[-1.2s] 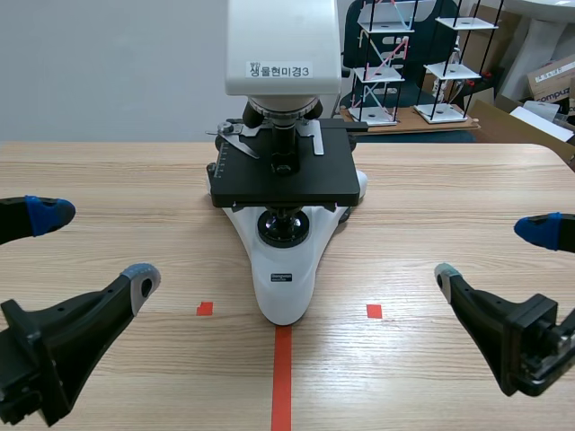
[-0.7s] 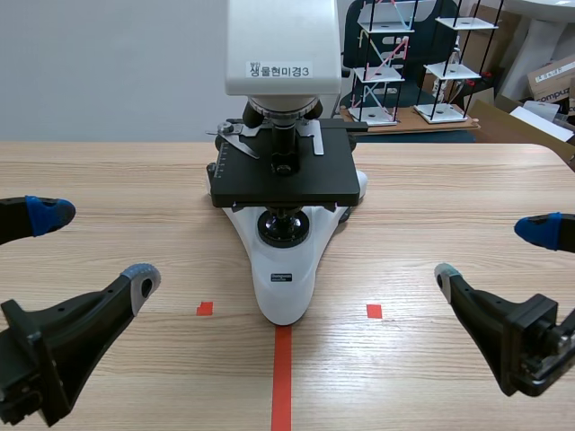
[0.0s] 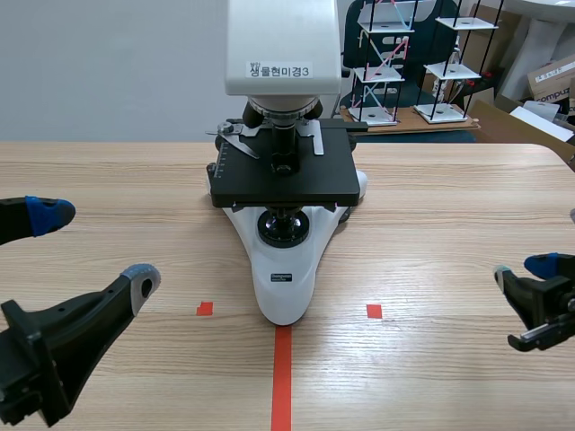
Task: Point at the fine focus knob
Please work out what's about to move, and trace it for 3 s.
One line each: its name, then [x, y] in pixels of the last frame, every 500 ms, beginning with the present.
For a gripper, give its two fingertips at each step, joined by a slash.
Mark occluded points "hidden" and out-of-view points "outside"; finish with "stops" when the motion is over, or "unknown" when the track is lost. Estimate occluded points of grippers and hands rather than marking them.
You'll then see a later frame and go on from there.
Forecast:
robot's right gripper: [508, 273]/[536, 264] [494, 181]/[497, 180] [424, 130]/[424, 130] [422, 133]/[422, 132] [419, 137]/[419, 136] stops

